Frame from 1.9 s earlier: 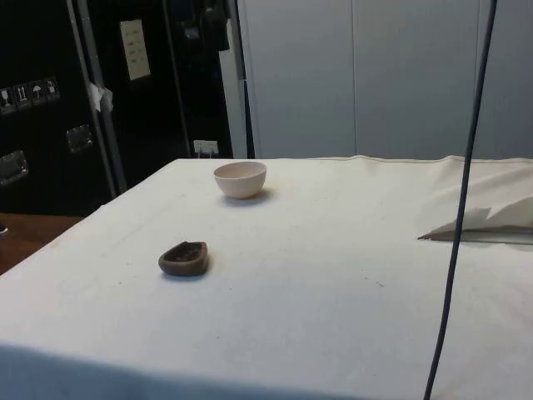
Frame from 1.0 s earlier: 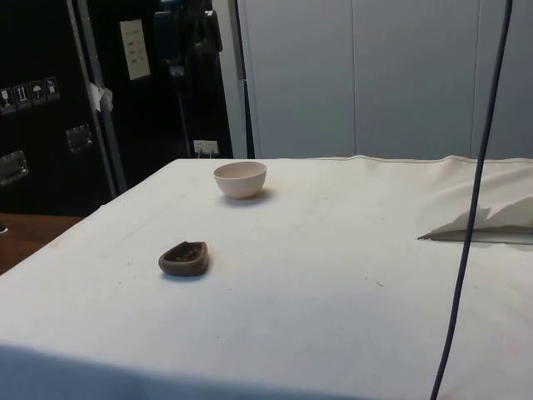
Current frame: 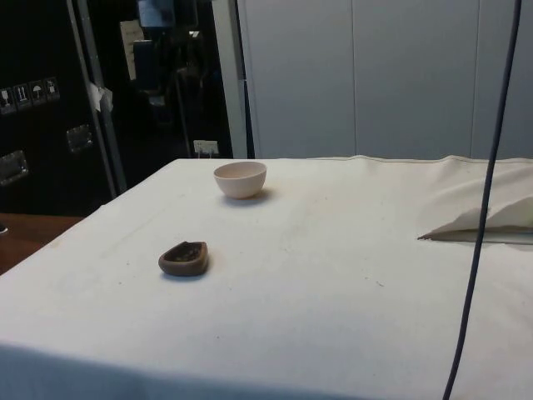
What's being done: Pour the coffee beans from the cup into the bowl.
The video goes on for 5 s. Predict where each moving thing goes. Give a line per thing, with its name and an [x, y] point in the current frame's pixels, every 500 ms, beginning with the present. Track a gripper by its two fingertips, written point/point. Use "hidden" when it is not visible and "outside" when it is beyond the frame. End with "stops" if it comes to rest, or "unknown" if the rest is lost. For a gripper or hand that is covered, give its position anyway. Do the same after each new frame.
black two-finger gripper: [165, 122]/[195, 105] [167, 136]/[197, 118] [169, 151]/[199, 131] [168, 168]/[197, 147] [161, 186]/[190, 164] [155, 197]/[184, 173] [155, 212]/[184, 187] [155, 231]/[182, 202] [152, 246]/[179, 215] [154, 261]/[180, 226] [161, 273]/[185, 238]

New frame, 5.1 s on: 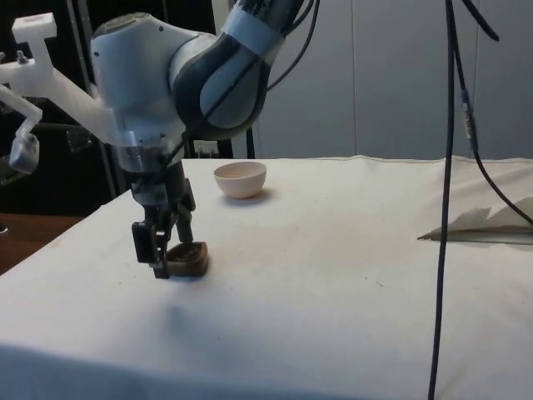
small brown cup: [183, 259] [183, 259] [183, 259] [183, 259] [183, 259] [184, 259] [185, 258] [185, 258] [181, 252] [175, 239] [168, 227]
black two-finger gripper: [162, 275]/[187, 240] [167, 278]/[192, 245] [168, 278]/[192, 246] [165, 281]/[189, 248] [166, 283]/[190, 249] [172, 280]/[186, 255] [177, 274]/[182, 265] [177, 274]/[181, 264] [174, 267]/[178, 258] [166, 254]/[171, 245] [159, 242]/[164, 233]

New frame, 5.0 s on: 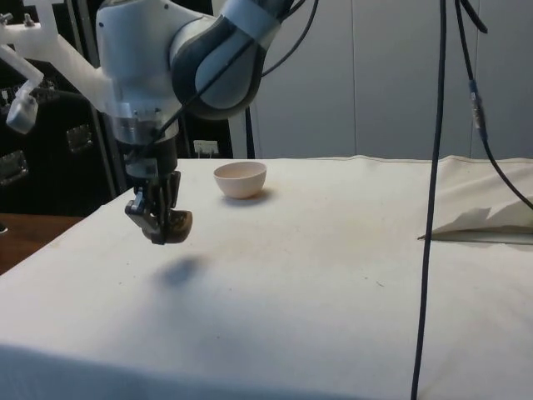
small brown cup: [167, 227] [162, 215] [158, 201] [160, 184] [165, 172] [173, 160] [179, 153] [185, 145] [194, 135] [202, 128] [207, 128]
black two-finger gripper: [158, 241]/[163, 233] [152, 229]/[157, 221] [147, 215]/[152, 207] [149, 197]/[154, 190] [155, 183]/[160, 177] [163, 171]/[168, 165] [169, 163]/[174, 157] [175, 154]/[180, 149] [184, 143]/[189, 139] [193, 134]/[198, 130] [198, 133]/[203, 130]

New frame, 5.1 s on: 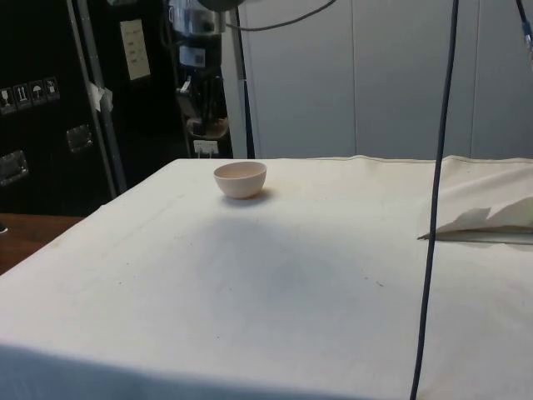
small brown cup: [207, 128] [212, 134] [216, 137] [221, 139] [225, 142] [228, 146] [230, 148] [230, 148] [229, 147] stops
black two-finger gripper: [199, 133]/[204, 130] [203, 138]/[208, 134] [208, 139]/[213, 136] [213, 140]/[218, 138] [217, 142]/[222, 140] [220, 145]/[225, 142] [222, 146]/[227, 144] [222, 144]/[227, 142] [222, 142]/[227, 141] [221, 140]/[226, 139] [220, 138]/[225, 137]

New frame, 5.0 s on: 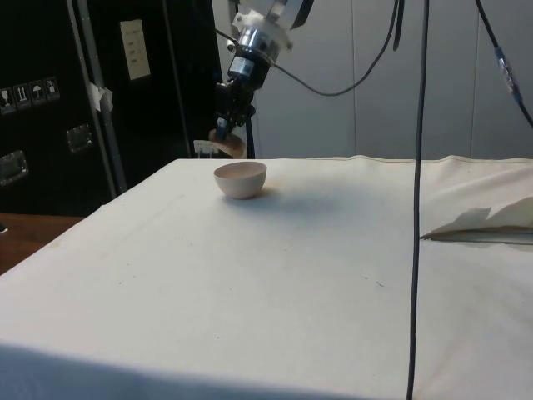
small brown cup: [227, 143] [227, 143] [227, 141] [227, 138] [226, 134] [226, 131] [225, 128] [226, 125] [228, 121] [228, 114] [227, 108]
black two-finger gripper: [220, 138]/[225, 137] [220, 136]/[225, 135] [220, 132]/[225, 133] [219, 128]/[224, 129] [220, 121]/[224, 122] [218, 115]/[222, 118] [218, 110]/[222, 114] [220, 106]/[223, 111] [222, 100]/[225, 105] [223, 92]/[226, 97] [224, 84]/[226, 90]

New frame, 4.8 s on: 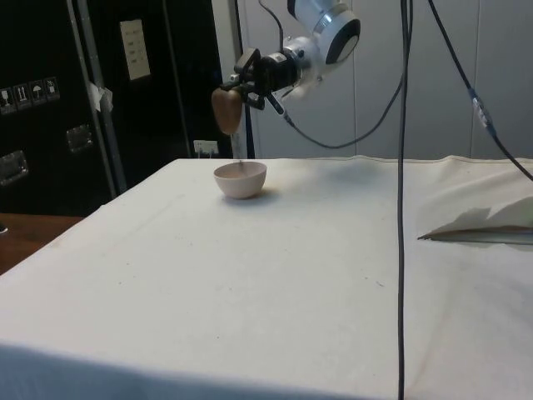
small brown cup: [227, 110] [227, 104] [227, 97] [227, 92] [227, 88] [224, 90] [219, 98] [214, 109] [209, 120] [206, 132] [204, 143]
black two-finger gripper: [223, 87]/[226, 93] [224, 80]/[226, 86] [224, 71]/[226, 78] [225, 66]/[226, 73] [226, 62]/[227, 69] [223, 64]/[224, 71] [217, 72]/[219, 79] [210, 84]/[213, 90] [205, 96]/[207, 102] [200, 109]/[202, 115] [197, 123]/[200, 128]

